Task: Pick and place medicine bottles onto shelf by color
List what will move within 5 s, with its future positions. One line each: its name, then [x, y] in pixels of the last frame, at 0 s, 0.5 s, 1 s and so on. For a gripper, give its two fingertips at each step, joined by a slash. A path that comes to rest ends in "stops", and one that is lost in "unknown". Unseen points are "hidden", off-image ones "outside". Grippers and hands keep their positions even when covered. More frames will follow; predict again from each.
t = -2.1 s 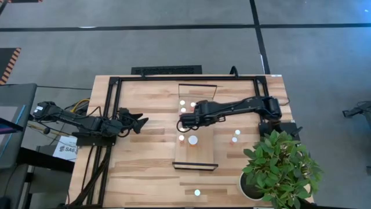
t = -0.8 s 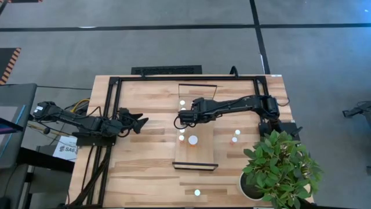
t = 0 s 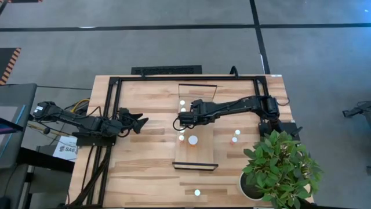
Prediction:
robot's right gripper: [197, 117]/[203, 116] [197, 117]/[203, 115] [199, 114]/[209, 113] [213, 116]/[224, 117] [232, 129]/[241, 133] [233, 132]/[243, 136] [231, 132]/[240, 136] [232, 132]/[239, 135] [232, 133]/[237, 135] [227, 127]/[231, 129] [211, 124]/[216, 125]

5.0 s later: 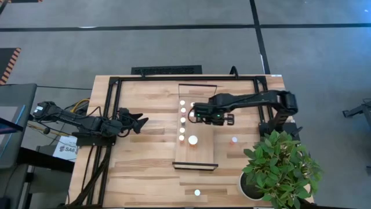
robot's right gripper: [211, 124]/[216, 125] [205, 127]/[210, 127] [203, 127]/[208, 127] [202, 127]/[209, 127] [202, 127]/[210, 127] [207, 126]/[216, 126] [216, 127]/[226, 127] [230, 139]/[240, 141] [229, 141]/[239, 144] [230, 141]/[237, 143] [230, 141]/[235, 142]

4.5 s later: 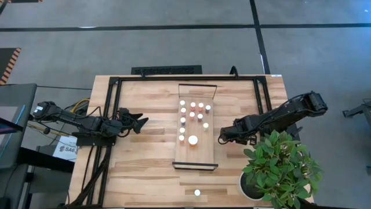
small red bottle with white cap: [234, 141] hidden hidden hidden hidden hidden hidden [201, 139] stops
robot's right gripper: [230, 141]/[237, 143] [230, 141]/[235, 142] [225, 138]/[230, 139] [210, 138]/[215, 138] [202, 140]/[207, 140] [200, 140]/[204, 139] [197, 140]/[205, 139] [201, 137]/[211, 136] [220, 133]/[230, 133] [222, 139]/[233, 139] [218, 150]/[228, 148]

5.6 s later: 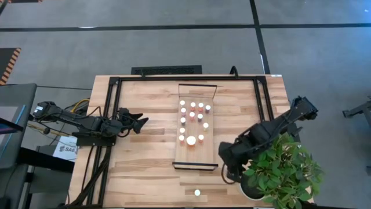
robot's right gripper: [232, 175]/[234, 166] [226, 189]/[226, 183] [220, 192]/[220, 188] [226, 170]/[225, 166] [224, 143]/[223, 140] [222, 129]/[221, 126] [218, 114]/[218, 112] [222, 113]/[222, 112] [224, 117]/[224, 116] stops

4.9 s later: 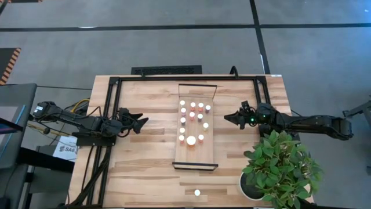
robot's left gripper: [143, 114]/[148, 118] [148, 117]/[150, 119] [150, 119]/[151, 124] [158, 129]/[164, 135] [167, 144]/[176, 153] [177, 167]/[185, 179] [191, 187]/[196, 201] [198, 191]/[202, 205] [199, 189]/[203, 201] [197, 185]/[202, 197] [196, 184]/[200, 196]

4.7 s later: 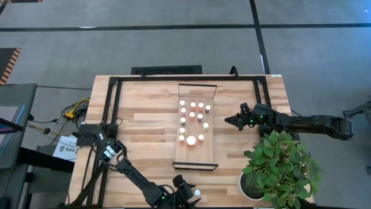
yellow-green bottle with white cap: [197, 193] [197, 192] [198, 191] [202, 195] [206, 190] [191, 167] [168, 144] [161, 144] [169, 152] [173, 151] [179, 153]
robot's left gripper: [196, 186]/[201, 197] [196, 184]/[200, 195] [197, 187]/[199, 192] [201, 190]/[203, 195] [211, 193]/[213, 198] [195, 161]/[197, 167] [169, 140]/[171, 144] [162, 140]/[164, 144] [171, 149]/[172, 153] [175, 149]/[175, 153] [181, 151]/[181, 155]

